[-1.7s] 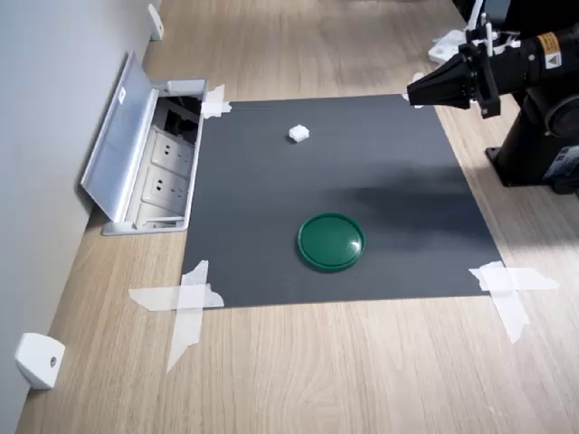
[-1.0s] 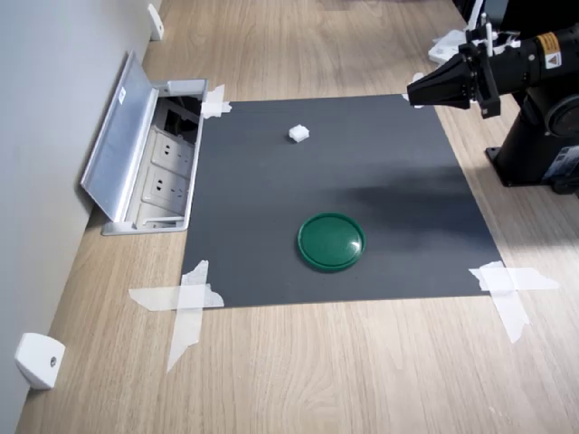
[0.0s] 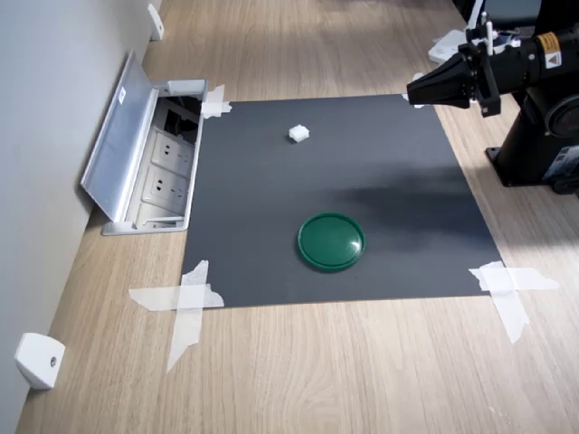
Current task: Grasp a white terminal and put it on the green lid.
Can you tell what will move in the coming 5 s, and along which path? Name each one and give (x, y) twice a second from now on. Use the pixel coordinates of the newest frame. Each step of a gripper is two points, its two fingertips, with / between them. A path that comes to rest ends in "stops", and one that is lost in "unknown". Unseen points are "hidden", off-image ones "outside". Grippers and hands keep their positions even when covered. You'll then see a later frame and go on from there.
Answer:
black robot gripper: (410, 99)/(408, 90) (399, 84)/(395, 77) (388, 70)/(382, 64) (360, 83)/(351, 70) (328, 104)/(315, 81) (310, 128)/(296, 105) (307, 140)/(292, 118) (306, 143)/(292, 121) (305, 143)/(292, 123) stops

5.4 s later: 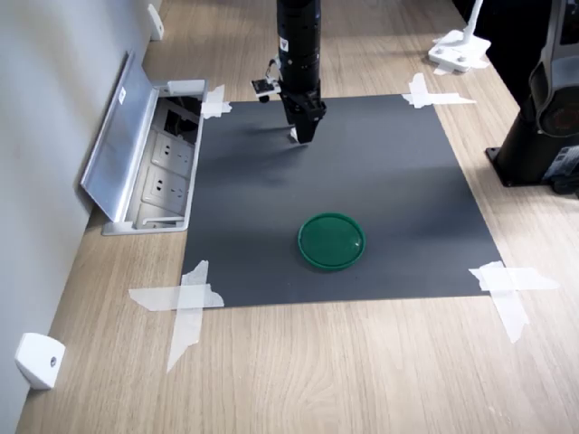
white terminal block: (299, 134) (299, 134) (299, 134) (299, 126) (312, 170) (326, 214) (328, 226) (327, 228) stops
black robot gripper: (305, 142)/(293, 123) (306, 146)/(292, 124) (304, 144)/(293, 127) (301, 134)/(295, 122) (318, 179)/(306, 166) (334, 225)/(316, 210) (332, 226)/(312, 210) (325, 217)/(303, 199) (308, 176)/(290, 162) (340, 88)/(334, 80) (398, 85)/(394, 76)

